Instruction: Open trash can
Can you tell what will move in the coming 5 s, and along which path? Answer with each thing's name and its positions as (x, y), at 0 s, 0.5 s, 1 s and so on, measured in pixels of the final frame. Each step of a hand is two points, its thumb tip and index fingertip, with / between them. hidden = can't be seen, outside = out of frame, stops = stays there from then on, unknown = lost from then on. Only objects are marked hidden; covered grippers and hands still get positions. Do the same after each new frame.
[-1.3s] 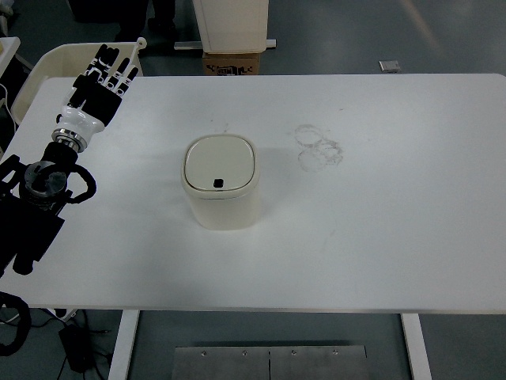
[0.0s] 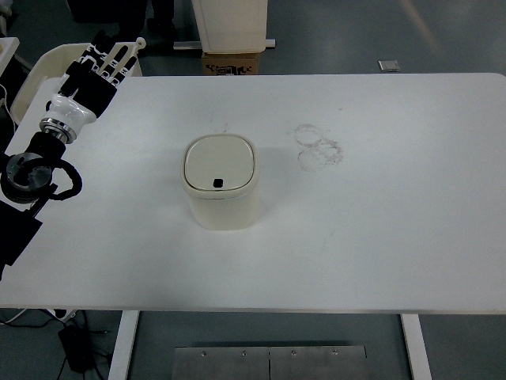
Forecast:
black and white five-fingered robot hand: (89, 62)/(102, 32) (85, 38)/(106, 4) (113, 41)/(156, 0) (156, 114)/(203, 55) (190, 183)/(241, 111) (191, 217)/(246, 154) (187, 221)/(240, 162) (187, 226)/(239, 168) (189, 230)/(240, 173) (194, 225)/(246, 166) (208, 155)/(256, 86)

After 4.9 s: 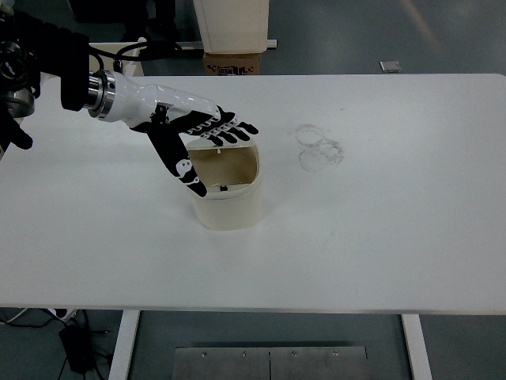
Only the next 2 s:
small cream trash can with hinged lid: (224, 180) (222, 167) stops
black and white five-fingered robot hand: (205, 196)/(258, 132) outside outside (78, 15)/(111, 8) (100, 74)/(112, 46)

